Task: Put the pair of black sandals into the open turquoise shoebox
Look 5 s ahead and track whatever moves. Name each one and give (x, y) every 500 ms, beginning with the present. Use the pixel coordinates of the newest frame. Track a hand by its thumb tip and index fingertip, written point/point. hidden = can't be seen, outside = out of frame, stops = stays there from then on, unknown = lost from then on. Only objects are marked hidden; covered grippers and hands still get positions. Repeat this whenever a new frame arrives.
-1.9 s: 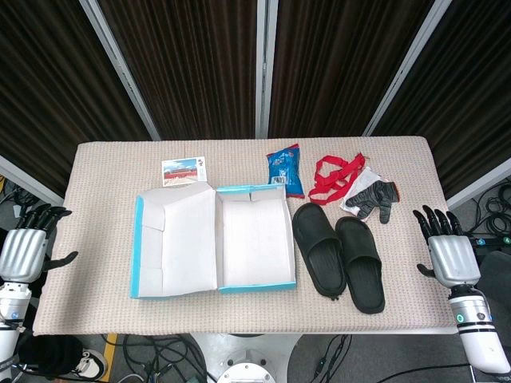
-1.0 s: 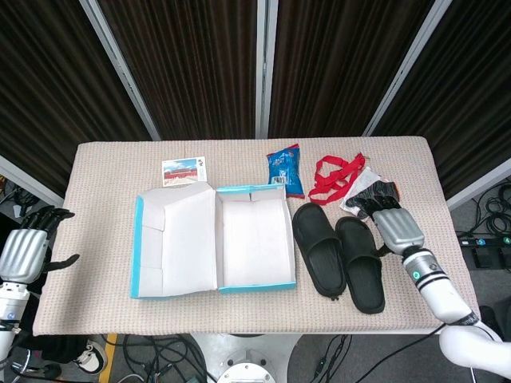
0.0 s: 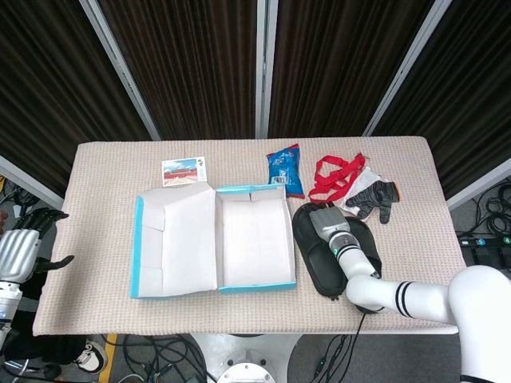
black sandal: (319, 250) (319, 250) (319, 250) (328, 238) (302, 221) (263, 219) (238, 221) (228, 227) (229, 231) stops
right hand: (319, 240)/(304, 209) (316, 239)/(304, 207) (316, 235)/(309, 200) (330, 227)/(318, 191) (316, 219)/(304, 173) (277, 220)/(266, 176) (251, 221)/(241, 180) (241, 226)/(231, 187) (244, 230)/(233, 193) (243, 229)/(233, 193) (241, 234)/(232, 199)

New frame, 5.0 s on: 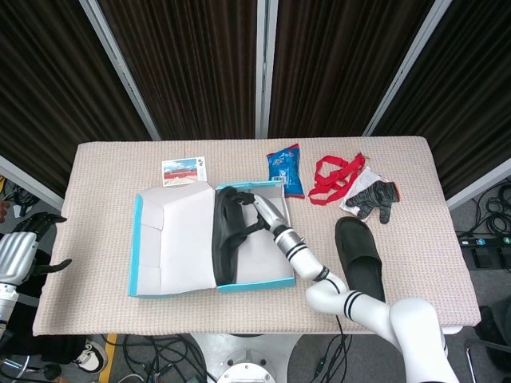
left hand: (71, 261)/(66, 219) (73, 260)/(69, 219) (75, 259)/(71, 219) (77, 258)/(74, 216) (75, 259)/(72, 217) (74, 258)/(70, 217) (76, 258)/(72, 216) stops
right hand: (240, 234)/(232, 199) (243, 238)/(233, 198) (248, 237)/(236, 189) (236, 244)/(221, 186) (225, 261)/(207, 209) (227, 261)/(211, 208) (265, 241)/(249, 186) (363, 239)/(346, 183) (377, 266)/(360, 218) (368, 260)/(351, 221) (364, 258)/(350, 223)

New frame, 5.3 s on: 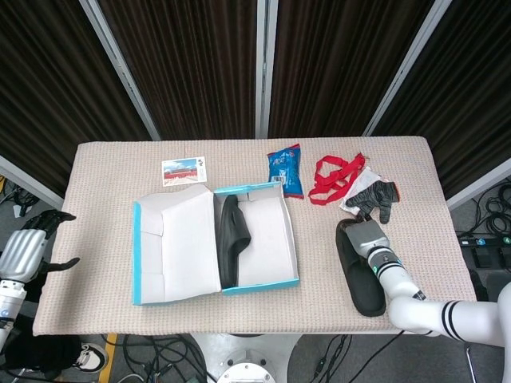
black sandal: (361, 266) (362, 269) (357, 251) (342, 232) (300, 223) (272, 220) (266, 226) (262, 234) (260, 238) stops
right hand: (361, 257)/(349, 223) (362, 255)/(354, 218) (361, 242)/(354, 200) (353, 228)/(345, 182) (317, 221)/(306, 177) (287, 218)/(278, 180) (279, 222)/(271, 188) (274, 228)/(266, 195) (269, 232)/(257, 190) (256, 238)/(240, 185) (230, 255)/(215, 201)

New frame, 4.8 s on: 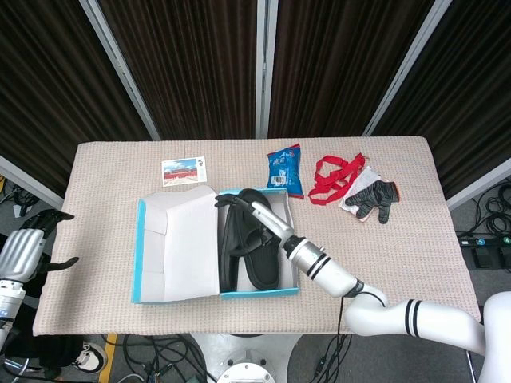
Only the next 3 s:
black sandal: (259, 239) (259, 239) (267, 240) stops
right hand: (232, 253)/(216, 198) (228, 257)/(214, 206) (254, 253)/(242, 203) (269, 250)/(259, 202) (291, 244)/(281, 193) (364, 250)/(351, 200) (405, 283)/(395, 233)

